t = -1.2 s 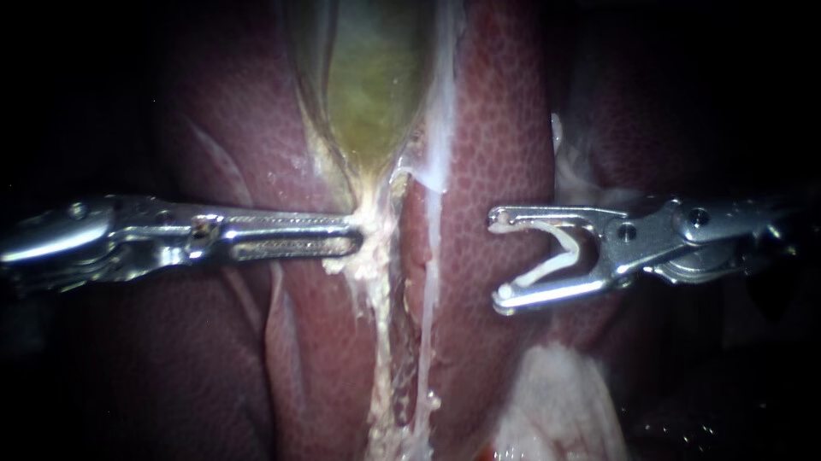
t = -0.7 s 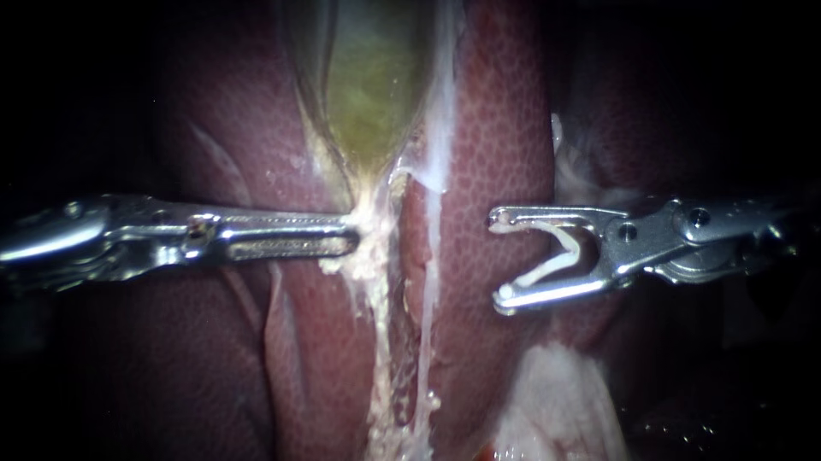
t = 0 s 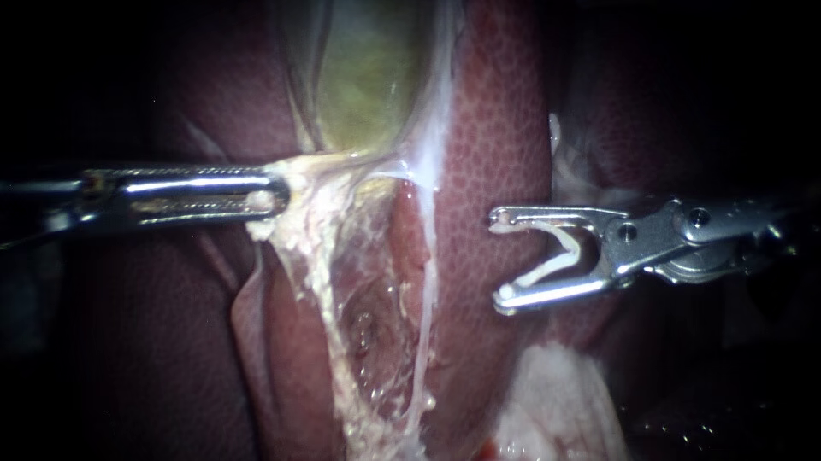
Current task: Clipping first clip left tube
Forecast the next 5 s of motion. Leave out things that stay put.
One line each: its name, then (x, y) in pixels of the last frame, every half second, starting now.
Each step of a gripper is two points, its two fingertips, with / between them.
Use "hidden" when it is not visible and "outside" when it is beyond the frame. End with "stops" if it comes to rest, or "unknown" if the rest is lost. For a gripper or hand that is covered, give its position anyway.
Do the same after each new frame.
white surgical clip: (543, 256) (543, 256) (517, 271) (443, 320) (396, 353) (381, 366) (386, 362) (375, 369) (359, 385) (346, 412) (334, 411)
left gripper: (287, 184)/(283, 205) (267, 177)/(262, 197) (271, 174)/(267, 194) (275, 174)/(271, 193) (277, 175)/(273, 194) (278, 175)/(275, 195) stops
right gripper: (491, 218)/(496, 305) (491, 218)/(496, 305) (467, 232)/(472, 319) (398, 283)/(402, 363) (355, 319)/(358, 394) (343, 333)/(344, 407) (343, 324)/(348, 401) (331, 330)/(335, 406) (323, 346)/(322, 425) (301, 379)/(316, 453) (288, 385)/(303, 452)

